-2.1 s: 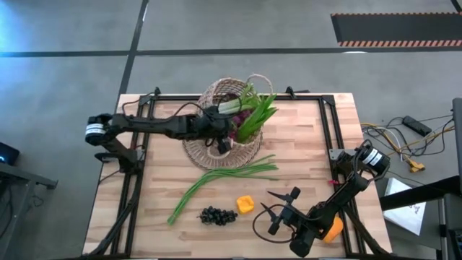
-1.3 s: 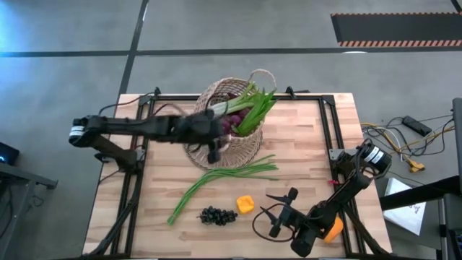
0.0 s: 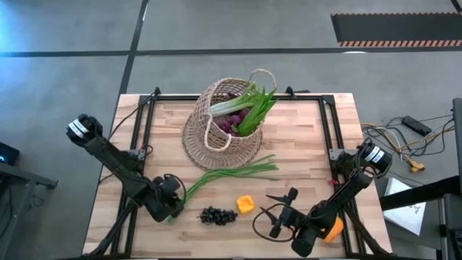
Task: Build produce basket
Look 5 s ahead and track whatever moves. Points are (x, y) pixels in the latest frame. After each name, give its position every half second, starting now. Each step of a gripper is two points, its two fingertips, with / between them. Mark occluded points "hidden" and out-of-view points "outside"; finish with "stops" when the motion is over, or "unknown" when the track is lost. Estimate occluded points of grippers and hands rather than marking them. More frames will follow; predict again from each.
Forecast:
bunch of long green stalks: (221, 178) (221, 178) (222, 177) (231, 176) (236, 170) (232, 172) (221, 170) (221, 170) (221, 170) (225, 167) (245, 169)
robot's left gripper: (179, 197)/(183, 202) (184, 190)/(191, 200) (187, 189)/(189, 191) (198, 181)/(198, 182) (217, 165)/(218, 166) (194, 173)/(195, 174) (184, 170)/(189, 179) (183, 178)/(189, 187) (181, 179)/(185, 184) (190, 177)/(191, 178) (220, 173)/(220, 173)
robot's right gripper: (261, 206)/(266, 196) (260, 206)/(265, 195) (260, 205)/(265, 195) (259, 212)/(263, 201) (253, 205)/(258, 195) (253, 206)/(258, 196) (253, 206)/(258, 195) (253, 207)/(258, 197) (253, 207)/(258, 196) (258, 211)/(262, 201) (245, 210)/(249, 199)

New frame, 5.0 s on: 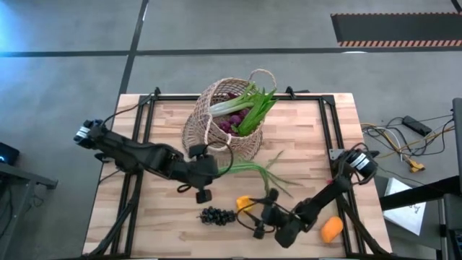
bunch of long green stalks: (245, 169) (248, 170) (247, 169) (247, 166) (245, 167) (243, 169) (241, 167) (243, 162) (248, 141) (244, 83) (235, 88)
robot's left gripper: (220, 173)/(220, 173) (231, 170)/(231, 170) (228, 175)/(228, 175) (231, 171)/(231, 172) (228, 182)/(228, 183) (227, 186)/(227, 187) (226, 182)/(226, 182) (224, 179)/(224, 190) (211, 187)/(212, 199) (198, 187)/(202, 198) (198, 188)/(202, 199)
robot's right gripper: (245, 210)/(249, 199) (231, 198)/(236, 183) (236, 185)/(241, 169) (228, 185)/(231, 171) (230, 182)/(232, 166) (236, 189)/(234, 171) (233, 191)/(231, 174) (229, 171)/(230, 164) (233, 156)/(234, 155) (225, 82)/(225, 82) (213, 87)/(214, 86)

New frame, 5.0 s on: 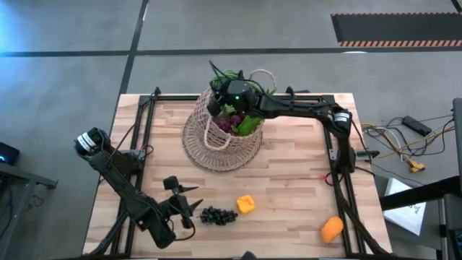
bunch of long green stalks: (235, 88) (239, 95) (240, 99) (241, 103) (242, 106) (242, 108) stops
yellow bell pepper: (245, 204) (245, 204) (245, 204) (245, 204) (245, 204) (245, 204) (244, 205) (242, 207) (232, 128) (231, 100) (232, 111)
robot's right gripper: (213, 87)/(214, 86) (224, 95)/(230, 89) (240, 100)/(246, 92) (247, 136)/(249, 125) (262, 202)/(263, 190) (255, 211)/(257, 194) (245, 218)/(242, 198) (242, 214)/(238, 200) (229, 139)/(234, 124) (226, 104)/(235, 96) (227, 108)/(237, 97)

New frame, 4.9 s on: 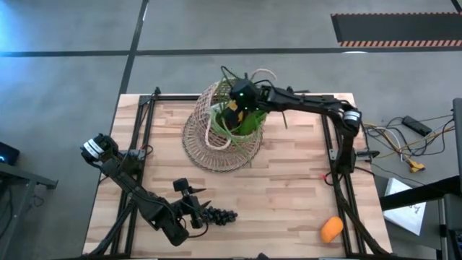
orange mango: (331, 229) (331, 229) (331, 229) (331, 229) (329, 227) (327, 226) (280, 199) (248, 130) (238, 100) (240, 103) (241, 106)
robot's right gripper: (225, 110)/(235, 98) (230, 146)/(237, 128) (276, 221)/(281, 201) (321, 238)/(324, 220) (336, 238)/(332, 221) (328, 234)/(324, 218) (277, 208)/(276, 198) (228, 130)/(232, 119) (229, 99)/(237, 92) (229, 95)/(240, 87) (222, 140)/(228, 125)

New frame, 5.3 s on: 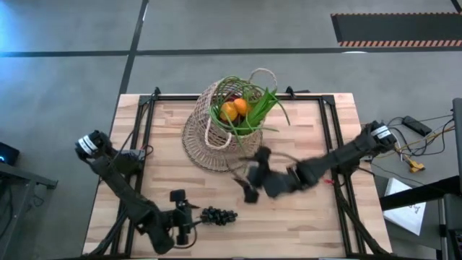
bunch of black grapes: (217, 216) (217, 216) (218, 216) (221, 213) (231, 175) (237, 117) (232, 119) stops
robot's left gripper: (201, 209)/(202, 220) (197, 215)/(199, 226) (202, 214)/(203, 217) (210, 217)/(210, 217) (231, 174)/(231, 174) (230, 97)/(230, 97) (219, 108)/(219, 108) (221, 107)/(221, 107) (226, 103)/(229, 109) (213, 123)/(216, 131) (199, 174)/(201, 183)
robot's right gripper: (232, 175)/(237, 157) (259, 206)/(268, 189) (265, 203)/(275, 188) (271, 213)/(279, 196) (280, 217)/(287, 200) (277, 211)/(284, 195) (275, 214)/(282, 198) (274, 213)/(282, 197) (274, 213)/(281, 198) (273, 216)/(280, 200) (279, 220)/(283, 203)

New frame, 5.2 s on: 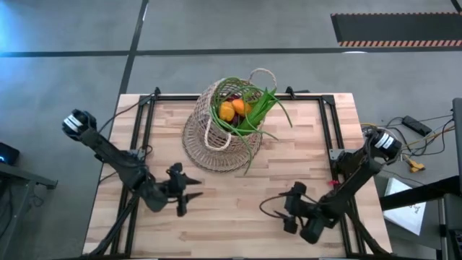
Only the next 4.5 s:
robot's left gripper: (201, 183)/(202, 192) (203, 179)/(205, 187) (194, 150)/(194, 150) (187, 138)/(187, 139) (181, 140)/(181, 140) (182, 141)/(182, 142) (183, 146)/(183, 146) (185, 147)/(185, 147) stops
robot's right gripper: (276, 212)/(280, 197) (262, 204)/(262, 191) (268, 161)/(268, 161) (284, 156)/(284, 156) (287, 158)/(287, 158) (291, 156)/(291, 156) (290, 159)/(290, 159) (289, 156)/(289, 156) stops

